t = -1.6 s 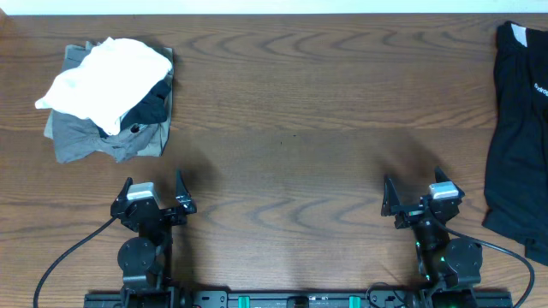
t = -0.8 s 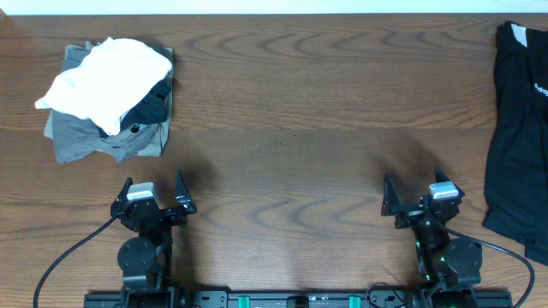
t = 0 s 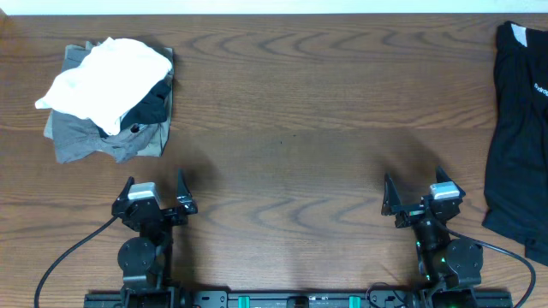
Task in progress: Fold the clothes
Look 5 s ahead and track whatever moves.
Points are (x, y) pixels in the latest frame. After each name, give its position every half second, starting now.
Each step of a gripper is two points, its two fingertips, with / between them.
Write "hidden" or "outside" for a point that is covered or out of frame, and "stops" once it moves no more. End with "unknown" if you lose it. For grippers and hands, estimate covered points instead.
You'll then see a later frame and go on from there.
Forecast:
black t-shirt with white logo: (524, 142) (524, 142) (524, 142) (524, 142) (524, 142) (524, 142) (511, 143) (444, 150) (378, 157) (361, 158) (365, 154)
robot's left gripper: (137, 178)/(182, 172) (155, 174)/(198, 174) (153, 152)/(198, 153) (159, 126)/(201, 121) stops
robot's right gripper: (386, 174)/(432, 167) (385, 172)/(428, 164) (391, 146)/(438, 139) (364, 110)/(404, 111) (457, 73)/(493, 91) (493, 123)/(516, 142) (494, 142)/(494, 142) (378, 119)/(378, 119) (302, 174)/(305, 168) (349, 77)/(359, 75) (357, 105)/(368, 108)

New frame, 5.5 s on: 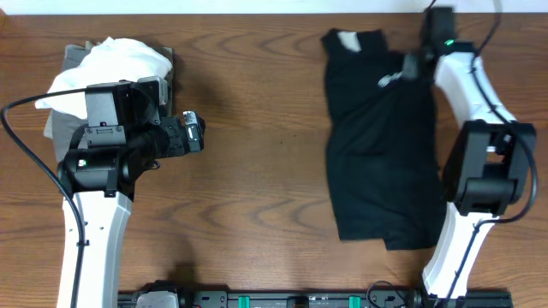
black t-shirt with white logo: (382, 144) (398, 134) (397, 134) (416, 149) (426, 149) (427, 149) (421, 150) (387, 155) (353, 160) (339, 162) (342, 157)
robot's left gripper: (163, 128)/(204, 123) (163, 128)/(204, 123) (162, 128)/(204, 123) (162, 128)/(204, 123) (162, 127)/(204, 123) (162, 128)/(204, 123) (162, 128)/(204, 123) (162, 129)/(204, 125) (166, 131)/(208, 128) (176, 133)/(217, 130) (176, 132)/(217, 130)
robot's right gripper: (422, 65)/(424, 65) (393, 72)/(418, 77) (336, 117)/(359, 117) (410, 132)/(413, 132) (379, 101)/(397, 101) (366, 99)/(383, 98) (362, 105)/(362, 105) (259, 163)/(264, 154) (327, 104)/(344, 100) (319, 113)/(335, 113) (311, 48)/(311, 48)

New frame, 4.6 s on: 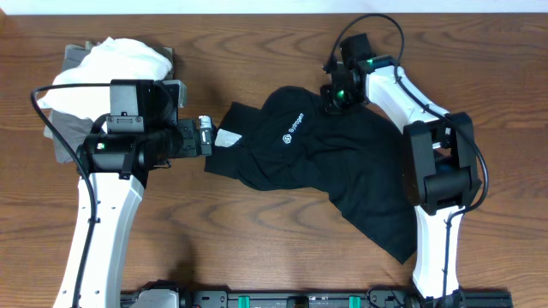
black t-shirt with white logo: (339, 162) (343, 155) (347, 151) stops
robot's right gripper: (320, 110)/(321, 110) (319, 25)/(319, 25) (341, 58)/(370, 61) (445, 118)/(472, 135) (443, 161)/(458, 174) (439, 162)/(459, 179) (429, 180)/(450, 197) (442, 180)/(442, 180) (432, 176)/(451, 193) (437, 183)/(442, 188) (435, 182)/(444, 191)

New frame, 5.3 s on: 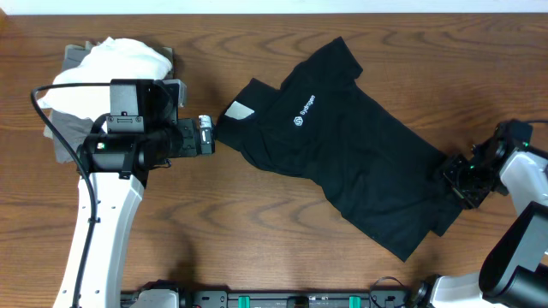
black t-shirt with white logo: (348, 151) (348, 151) (348, 151) (348, 151) (348, 151) (348, 151) (348, 151) (348, 151) (350, 148) (356, 141) (368, 134)
robot's right gripper: (429, 178)/(445, 196) (439, 187)/(439, 187) (471, 142)/(471, 142) (442, 164)/(458, 183) (434, 180)/(446, 201) (439, 190)/(439, 190) (440, 188)/(446, 196) (433, 180)/(443, 192) (434, 187)/(434, 187) (466, 144)/(466, 144) (508, 120)/(508, 120)

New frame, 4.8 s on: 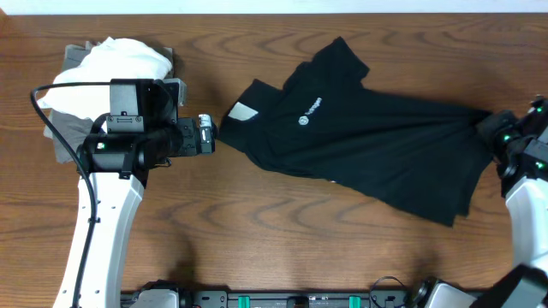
black t-shirt with white logo: (363, 133) (378, 134) (378, 134) (367, 136) (350, 139) (332, 142) (318, 139) (326, 144) (346, 151) stops
robot's left gripper: (176, 131)/(217, 129) (180, 132)/(221, 131) (225, 130)/(260, 137) (257, 136)/(262, 137) (243, 87)/(244, 88) (229, 89)/(230, 90) (221, 90)/(222, 90) (193, 92)/(194, 93) (258, 139)/(261, 141) (297, 183)/(307, 195) (307, 197)/(315, 215)
robot's right gripper: (493, 118)/(493, 118) (512, 131)/(518, 144) (444, 132)/(450, 143) (409, 146)/(417, 155) (412, 167)/(420, 174) (373, 201)/(388, 208) (383, 199)/(383, 199) (438, 134)/(438, 134) (437, 127)/(437, 127) (432, 112)/(432, 112) (432, 110)/(432, 110)

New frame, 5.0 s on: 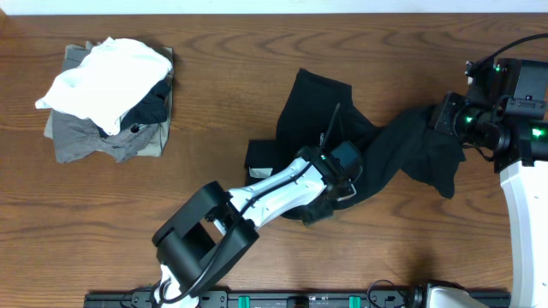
black t-shirt with white logo: (349, 150) (349, 147) (342, 175) (331, 160) (320, 145) stops
robot's left gripper: (307, 197)/(315, 215) (299, 188)/(300, 189) (253, 184)/(253, 185) (240, 127)/(241, 128) (233, 126)/(253, 139) (276, 152)/(291, 170) (281, 154)/(286, 161) (274, 138)/(275, 139) (284, 149)/(296, 162) (288, 150)/(289, 151) (273, 136)/(273, 137)
robot's right gripper: (432, 110)/(432, 110) (437, 113)/(437, 113) (434, 150)/(434, 150) (416, 119)/(417, 119) (400, 110)/(420, 117) (399, 119)/(420, 126) (399, 119)/(420, 127) (399, 120)/(420, 127) (399, 120)/(420, 127) (399, 120)/(420, 127) (398, 119)/(426, 129)

